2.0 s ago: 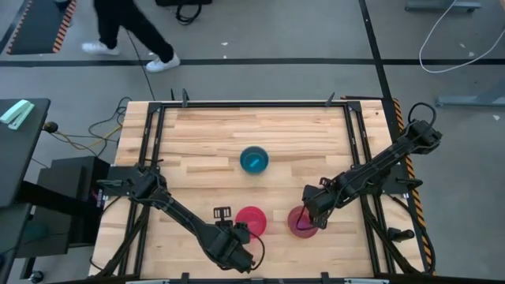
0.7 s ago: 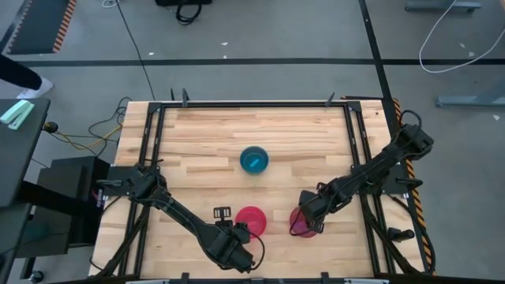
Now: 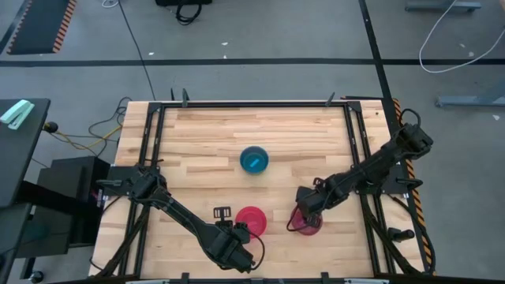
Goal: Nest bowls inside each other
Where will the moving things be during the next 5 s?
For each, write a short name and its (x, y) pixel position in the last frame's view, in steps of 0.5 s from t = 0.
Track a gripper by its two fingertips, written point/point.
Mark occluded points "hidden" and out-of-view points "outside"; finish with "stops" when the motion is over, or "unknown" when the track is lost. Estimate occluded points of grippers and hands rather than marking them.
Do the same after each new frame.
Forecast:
teal bowl: (254, 160) (254, 160) (254, 160) (254, 160) (255, 160) (262, 164) (268, 175) stops
translucent purple bowl: (306, 220) (292, 198) (277, 162) (266, 156) (258, 157) (263, 163) (269, 174) stops
robot's left gripper: (228, 229)/(229, 235) (228, 230)/(229, 235) (228, 230)/(229, 234) (221, 218)/(222, 221) (224, 211)/(224, 212) (224, 208)/(224, 209) (226, 202)/(226, 203) (228, 195)/(229, 196) (228, 195)/(229, 195) (230, 190)/(230, 190) (243, 195)/(243, 198)
robot's right gripper: (308, 206)/(308, 206) (294, 185)/(294, 185) (278, 150)/(278, 150) (267, 147)/(267, 146) (257, 148)/(257, 148) (262, 153)/(262, 152) (270, 167)/(270, 166) (270, 170)/(270, 167) (270, 167)/(270, 163) (271, 163)/(271, 158) (280, 160)/(280, 155)

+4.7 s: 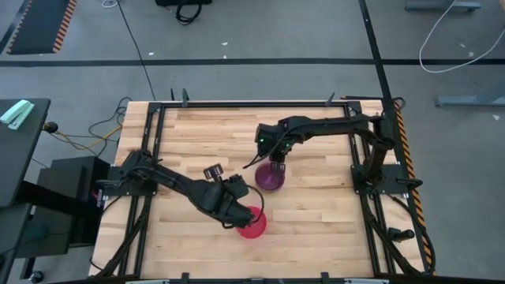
robot's left gripper: (230, 187)/(230, 188) (244, 195)/(245, 198) (242, 206)/(243, 209) (247, 209)/(248, 213) (245, 204)/(246, 209) (243, 203)/(244, 207) (238, 194)/(239, 197) (241, 197)/(243, 201) stops
robot's right gripper: (273, 159)/(273, 154) (286, 165)/(286, 160) (306, 175)/(306, 169) stops

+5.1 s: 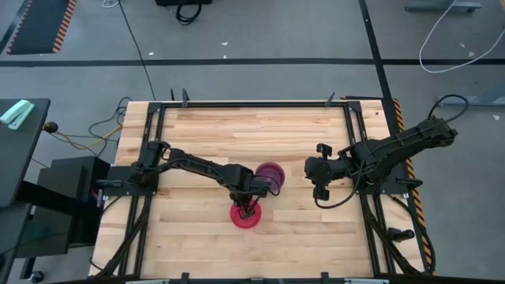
bright pink bowl: (245, 214) (250, 208) (266, 185) (269, 169) (269, 173) (268, 174) (264, 174) (266, 178) stops
robot's left gripper: (242, 201)/(242, 201) (245, 196)/(245, 197) (263, 166)/(263, 166) (263, 158)/(263, 159) (264, 162)/(264, 162) (263, 162)/(263, 163) (257, 164)/(257, 164) (261, 169)/(261, 169) (261, 168)/(263, 169) (275, 165)/(276, 168) (286, 167)/(286, 170)

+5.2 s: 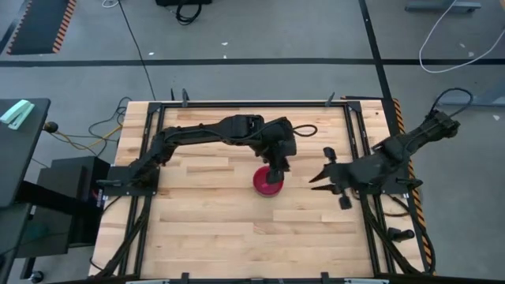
robot's left gripper: (289, 168)/(289, 171) (294, 181)/(294, 184) (293, 199)/(292, 202) (270, 257)/(268, 261) (258, 281)/outside (247, 273)/(245, 277) (219, 241)/(217, 244) (203, 212)/(201, 216) (185, 193)/(182, 197) (172, 178)/(170, 181) (159, 173)/(157, 176)
robot's right gripper: (311, 189)/(309, 182) (328, 194)/(324, 187) (332, 201)/(328, 194) (367, 229)/(360, 222) (374, 236)/(366, 230) (373, 233)/(366, 228) (364, 231)/(358, 226) (371, 216)/(364, 210) (379, 203)/(372, 198) (381, 196)/(373, 191) (381, 196)/(373, 191)

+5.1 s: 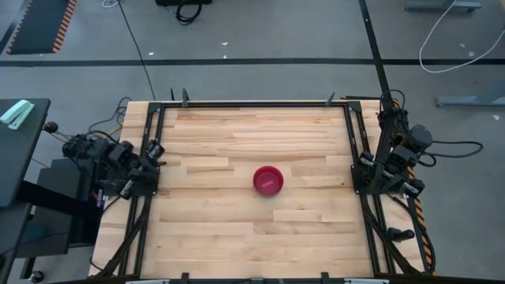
robot's left gripper: (158, 172)/(156, 175) (156, 171)/(153, 174) (161, 178)/(158, 181) (161, 185)/(158, 188) (164, 191)/(161, 193) (171, 195)/(169, 198) (186, 197)/(184, 199) (189, 197)/(187, 199) (192, 189)/(191, 192) (201, 168)/(200, 171) (200, 155)/(201, 157)
robot's right gripper: (380, 195)/(372, 190) (373, 190)/(366, 185) (375, 209)/(368, 205) (388, 216)/(380, 213) (387, 221)/(379, 218) (384, 223)/(377, 220) (375, 230)/(368, 227) (370, 233)/(363, 229) (356, 225)/(350, 220) (328, 198)/(325, 192) (316, 172)/(315, 166)

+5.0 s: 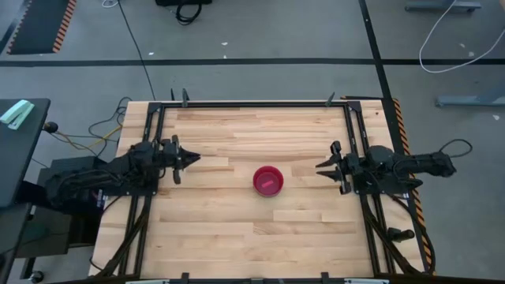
robot's left gripper: (200, 155)/(201, 158) (198, 147)/(199, 149) (196, 140)/(197, 142) stops
robot's right gripper: (316, 173)/(315, 167) (317, 172)/(316, 167) (318, 171)/(316, 165) (318, 171)/(317, 165) (320, 169)/(318, 164) (321, 170)/(319, 165) (320, 165)/(319, 160) (321, 161)/(319, 156) (319, 162)/(318, 156) (315, 165)/(314, 159) (313, 163)/(313, 157)

